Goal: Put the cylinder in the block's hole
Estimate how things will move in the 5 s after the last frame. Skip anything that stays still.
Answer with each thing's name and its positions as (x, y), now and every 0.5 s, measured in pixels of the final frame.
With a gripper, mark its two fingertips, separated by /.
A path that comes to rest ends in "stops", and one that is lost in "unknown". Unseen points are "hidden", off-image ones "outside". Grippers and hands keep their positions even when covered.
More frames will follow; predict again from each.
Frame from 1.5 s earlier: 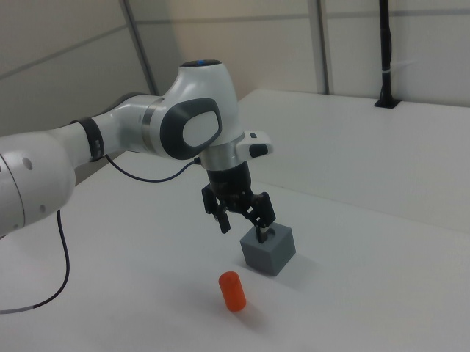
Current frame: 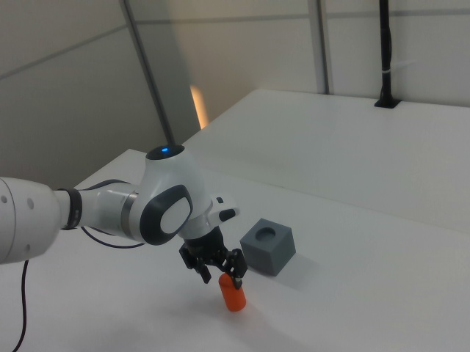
orange cylinder: (232, 291) (235, 261) (242, 241) (254, 227) (261, 220) (261, 222) (261, 225) stops
gripper: (238, 286)/(209, 281) (238, 273)/(220, 270) (250, 215)/(233, 209) (261, 217)/(245, 211) (268, 217)/(252, 210) (268, 218)/(252, 211) (265, 226)/(249, 220) (273, 225)/(243, 214) (268, 240)/(234, 230) (270, 242)/(236, 234) (267, 242)/(234, 234)

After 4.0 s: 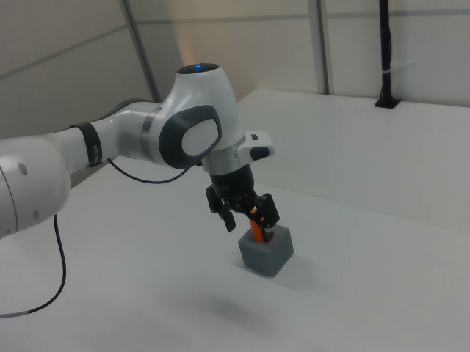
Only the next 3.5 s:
gripper: (268, 240)/(234, 230) (270, 242)/(236, 234) (267, 242)/(234, 234) (269, 245)/(235, 236) (268, 247)/(235, 238) (268, 247)/(235, 238) (263, 249)/(230, 240) unknown

